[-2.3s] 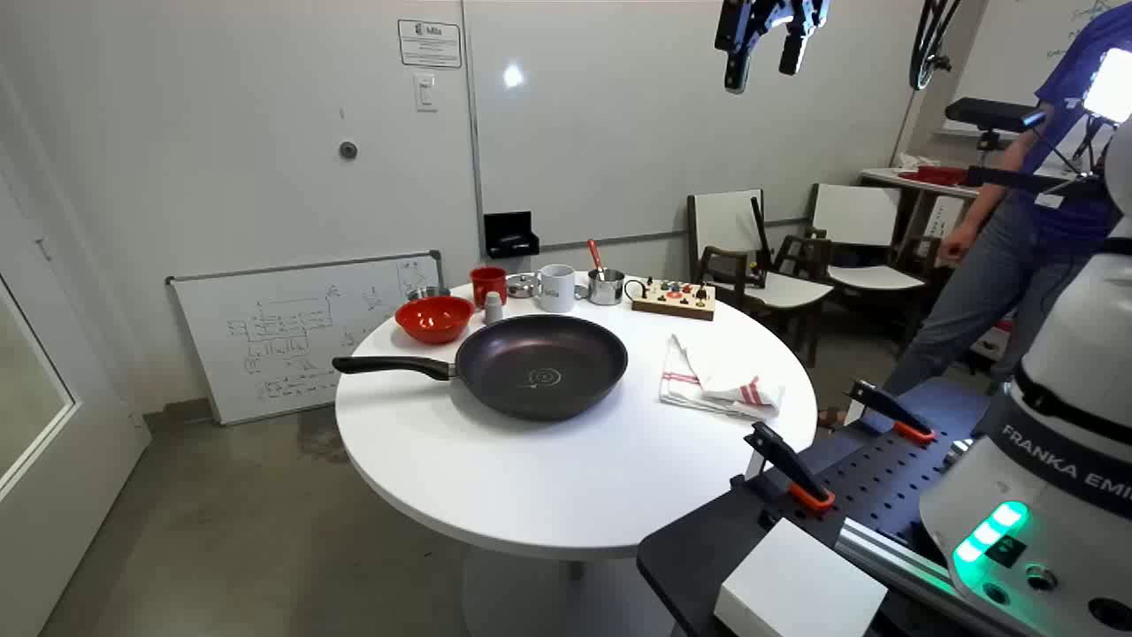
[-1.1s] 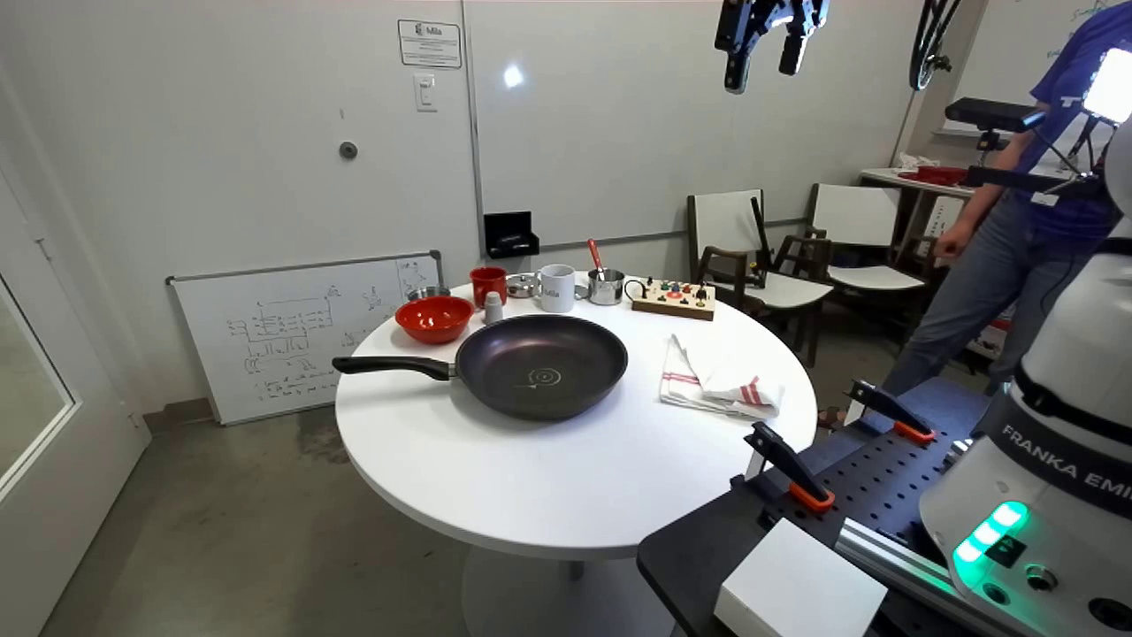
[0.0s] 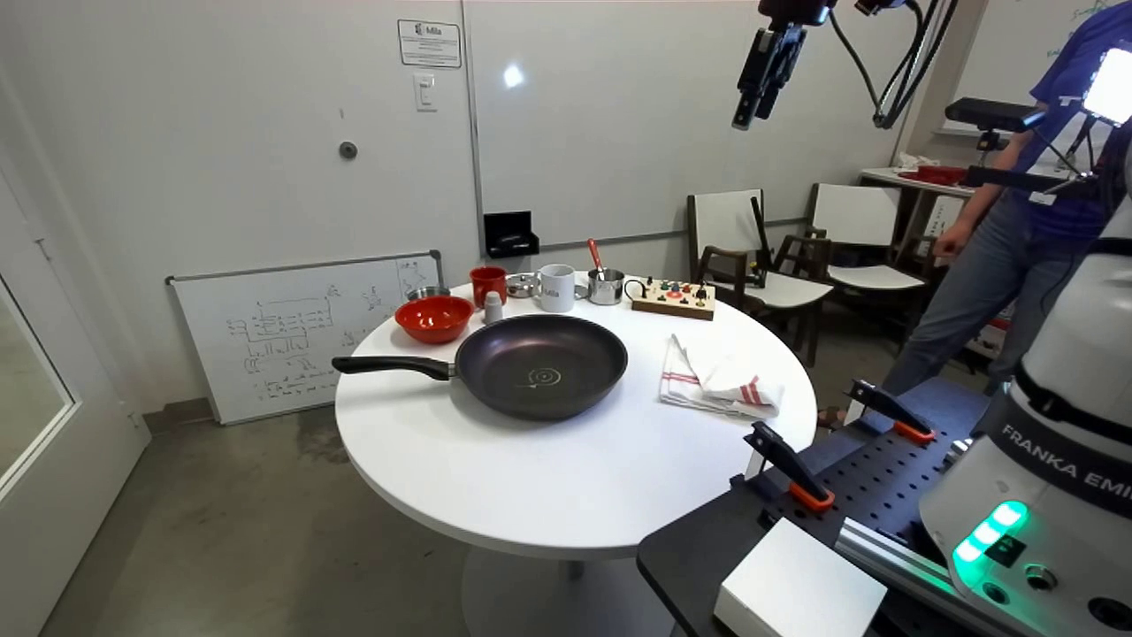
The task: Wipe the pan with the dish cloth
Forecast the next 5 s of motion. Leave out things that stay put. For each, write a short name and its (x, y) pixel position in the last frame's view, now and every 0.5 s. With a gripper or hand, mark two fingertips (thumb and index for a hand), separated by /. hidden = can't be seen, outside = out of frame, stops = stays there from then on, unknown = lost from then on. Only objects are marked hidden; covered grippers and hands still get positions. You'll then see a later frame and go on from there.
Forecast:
human hand on the left: (952, 260)/(937, 265) (952, 260)/(937, 265) (952, 260)/(937, 265) (935, 255)/(922, 261) (916, 250)/(904, 257) (905, 251)/(894, 258) (902, 252)/(891, 259) (901, 250)/(891, 257) (896, 246)/(885, 253) (890, 242)/(878, 248) (887, 241)/(874, 246)
human hand on the right: outside outside outside outside outside (1049, 286)/(1050, 300) (1047, 283)/(1047, 297) (1044, 283)/(1044, 297) (1036, 280)/(1037, 296) (1028, 276)/(1030, 293) (1025, 274)/(1026, 292)
gripper: (759, 116)/(739, 129) (751, 173)/(759, 194) (743, 192)/(766, 220) (764, 213)/(776, 247) (779, 250)/(773, 276) (768, 248)/(741, 271) (769, 270)/(737, 296) (772, 293)/(737, 319) (748, 322)/(707, 336) (745, 322)/(706, 338) (747, 336)/(710, 356)

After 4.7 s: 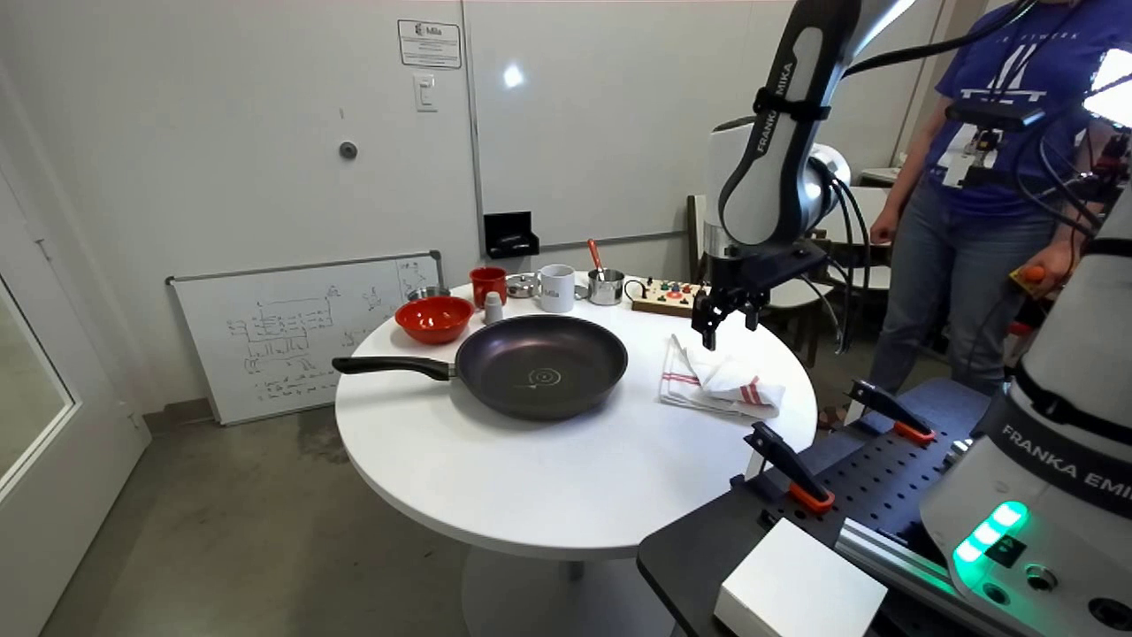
gripper: (747, 328)/(709, 347) (747, 335)/(710, 355) (742, 339)/(706, 359) (739, 356)/(705, 377) (745, 380)/(710, 399) (755, 389)/(719, 405) (752, 399)/(717, 414) (738, 414)/(717, 424) (717, 425)/(716, 425) (707, 409)/(707, 409) (704, 402)/(703, 402)

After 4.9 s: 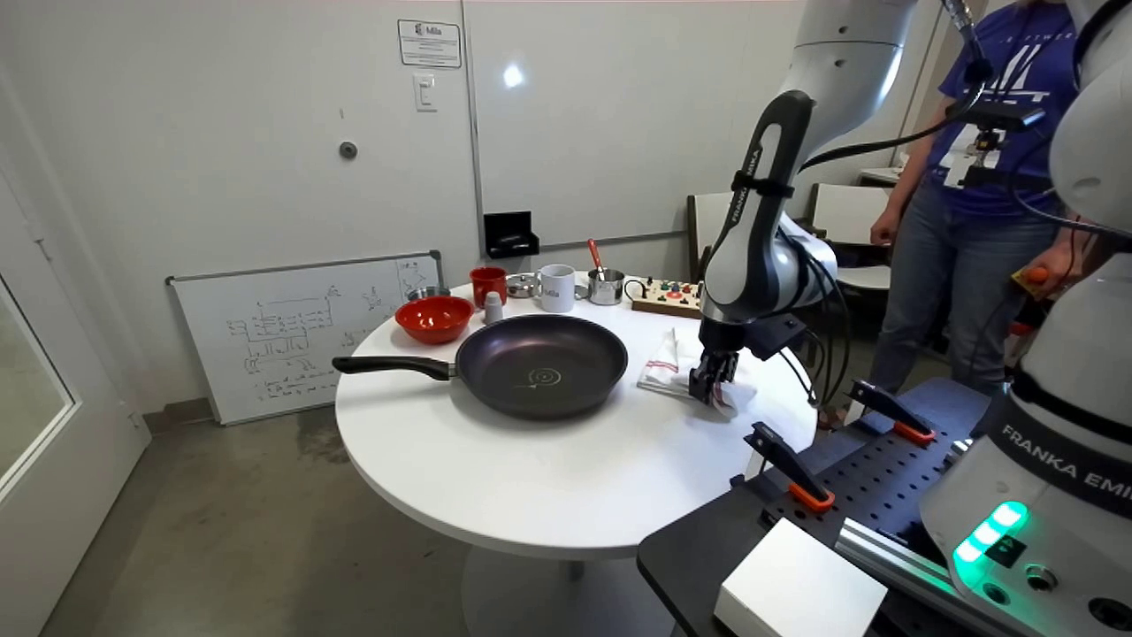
white dish cloth with red stripes: (697, 373) (695, 373) (692, 373) (688, 368) (681, 359) (674, 350) (673, 348) (673, 351) (674, 354) (672, 348) (670, 343)
gripper: (704, 406)/(704, 406) (712, 396)/(712, 396) (697, 415)/(696, 415) (699, 408)/(699, 408) (676, 384)/(676, 384) (657, 337)/(657, 337) (649, 297)/(649, 297) (669, 318)/(669, 318) (672, 368)/(672, 368) (666, 363)/(666, 364) (664, 352)/(655, 364)

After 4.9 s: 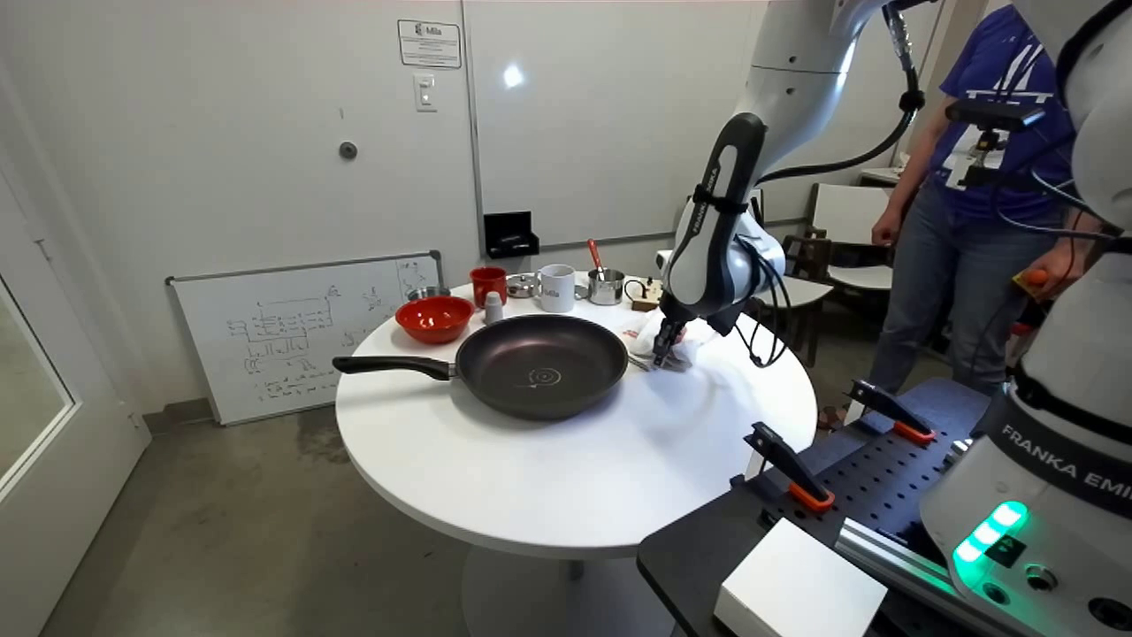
white dish cloth with red stripes: (670, 343) (670, 338) (670, 338) (670, 338) (667, 335) (662, 332) (660, 330) (660, 329) (660, 326) (656, 314) (644, 301)
human hand on the left: (888, 241)/(875, 246) (916, 249)/(902, 254) (933, 254)/(918, 259) (948, 259)/(934, 264) stops
gripper: (664, 353)/(657, 364) (668, 336)/(651, 357) (672, 314)/(653, 334) (683, 323)/(659, 341) (679, 334)/(651, 350) (673, 340)/(652, 352) (663, 345)/(656, 349) (664, 339)/(664, 339) (666, 332)/(666, 332) (665, 317)/(665, 317) (654, 296)/(654, 296)

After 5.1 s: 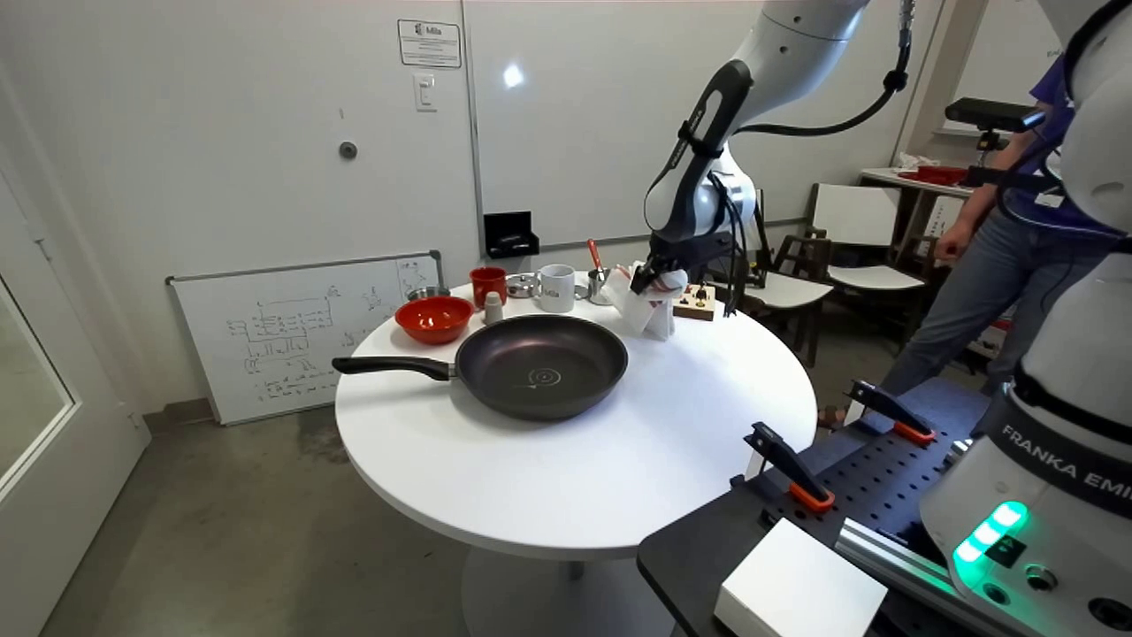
white dish cloth with red stripes: (642, 299) (623, 281) (605, 271) (588, 271) (571, 291) (555, 349) (546, 372) (548, 372) stops
gripper: (652, 294)/(652, 294) (637, 281)/(637, 281) (604, 262)/(604, 262) (585, 264)/(585, 264) (582, 284)/(582, 284) (560, 356)/(560, 356) (551, 366)/(551, 366) (551, 381)/(551, 381) (561, 359)/(561, 359) (556, 375)/(556, 375) (557, 378)/(557, 378)

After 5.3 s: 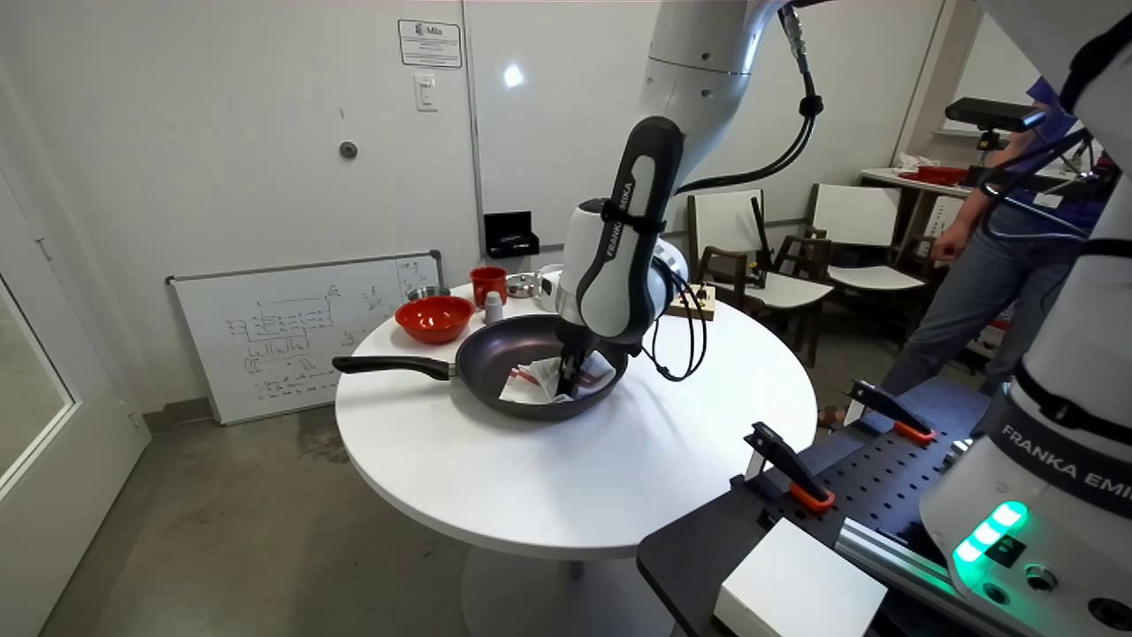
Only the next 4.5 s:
white dish cloth with red stripes: (557, 377) (545, 376) (528, 374) (505, 367) (508, 357) (545, 340) (567, 339) (581, 352) (577, 360) (565, 364)
gripper: (564, 390)/(564, 391) (561, 390)/(561, 391) (537, 384)/(537, 384) (519, 373)/(519, 374) (525, 361)/(525, 361) (575, 337)/(575, 337) (590, 339)/(590, 339) (603, 358)/(603, 359) (602, 369)/(602, 369) (577, 375)/(577, 375)

